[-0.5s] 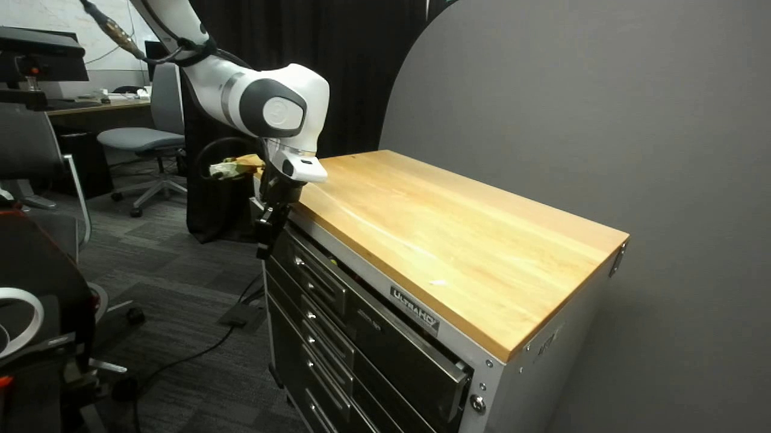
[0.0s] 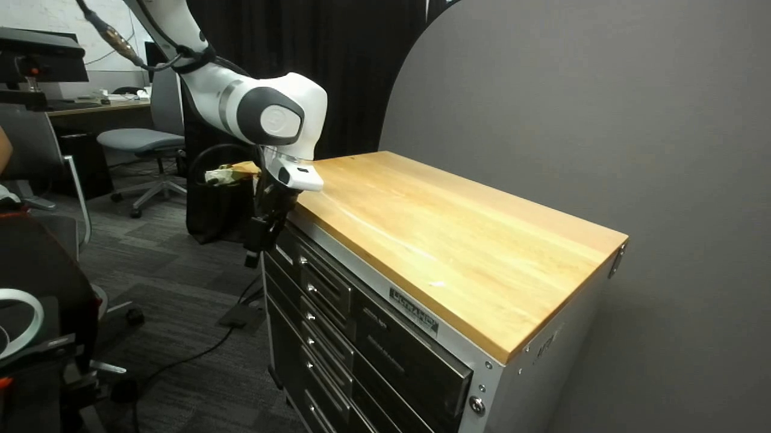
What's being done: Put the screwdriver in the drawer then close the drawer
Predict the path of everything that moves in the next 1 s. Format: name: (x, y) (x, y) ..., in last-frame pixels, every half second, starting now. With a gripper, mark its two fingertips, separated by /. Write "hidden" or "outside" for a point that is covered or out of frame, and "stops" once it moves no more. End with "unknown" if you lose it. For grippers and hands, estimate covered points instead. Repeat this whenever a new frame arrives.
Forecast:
gripper: (252, 267)/(267, 253) (253, 264)/(267, 248) (239, 176)/(238, 166)

